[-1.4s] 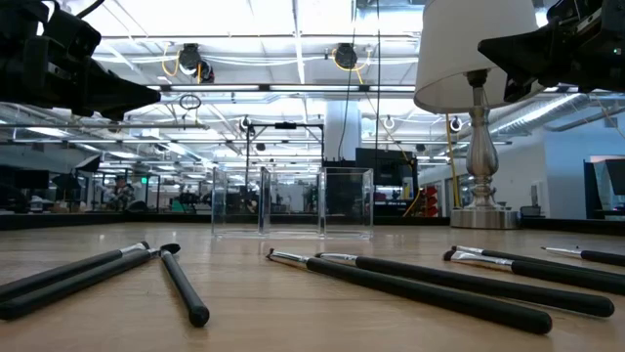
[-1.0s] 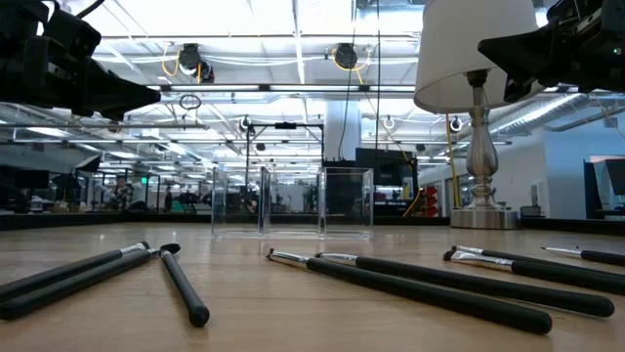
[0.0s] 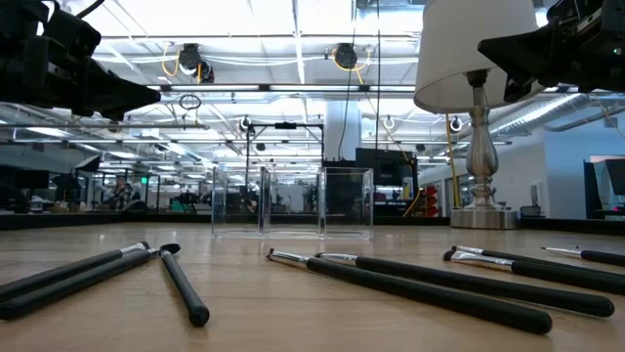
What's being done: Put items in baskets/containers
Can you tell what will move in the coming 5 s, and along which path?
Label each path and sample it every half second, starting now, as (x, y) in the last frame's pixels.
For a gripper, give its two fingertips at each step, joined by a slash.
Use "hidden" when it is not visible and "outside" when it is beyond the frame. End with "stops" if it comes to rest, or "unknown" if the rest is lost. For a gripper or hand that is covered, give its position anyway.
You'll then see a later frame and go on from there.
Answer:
robot's right gripper: (480, 69)/(480, 69) (480, 69)/(480, 69) (480, 69)/(480, 69) (480, 69)/(480, 69) (480, 69)/(480, 69) (481, 63)/(481, 63) (471, 49)/(471, 49) (443, 38)/(443, 38) outside outside outside

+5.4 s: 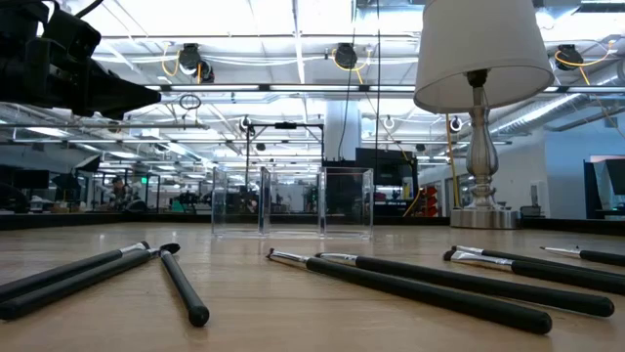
black makeup brush: hidden hidden hidden hidden (555, 246) (545, 245) (530, 244) (514, 242) (508, 242) stops
robot's right gripper: outside outside outside outside (578, 302)/(578, 302) (489, 279)/(489, 279) (497, 283)/(497, 283) (488, 277)/(484, 274) (483, 215)/(475, 218) (495, 221)/(485, 218) (505, 276)/(494, 269)

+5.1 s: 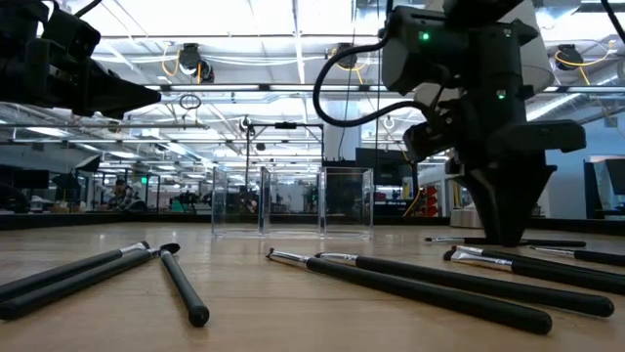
black makeup brush: (508, 242) (513, 242) (510, 234) (498, 226) (408, 104) (339, 66) (330, 125) (326, 165) (331, 175) (336, 185) (340, 194)
robot's right gripper: (516, 285)/(505, 277) (529, 301)/(528, 301) (484, 245)/(484, 245) (477, 232)/(477, 232) (388, 94)/(388, 94) (334, 61)/(334, 61) (324, 126)/(324, 126) (323, 164)/(323, 164) (324, 168)/(324, 168) (323, 167)/(325, 169) (330, 86)/(331, 88)

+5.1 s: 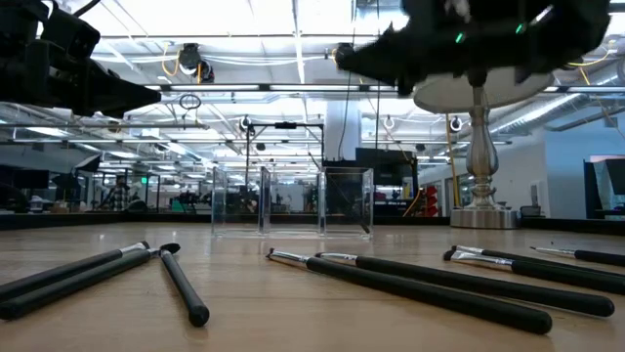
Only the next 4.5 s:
robot's left gripper: (162, 98)/(158, 96) (162, 93)/(159, 89) (157, 112)/(153, 107) (168, 137)/(167, 133) (182, 132)/(182, 126) (170, 159)/(173, 154) (153, 214)/(161, 209) (149, 237)/(173, 229) (140, 252)/(161, 247) (130, 255)/(147, 252)
robot's right gripper: (340, 55)/(341, 58) (433, 26)/(433, 27) (472, 61)/(472, 62) (451, 73)/(451, 73) (453, 59)/(453, 59) (459, 56)/(459, 56) (460, 79)/(460, 79) stops

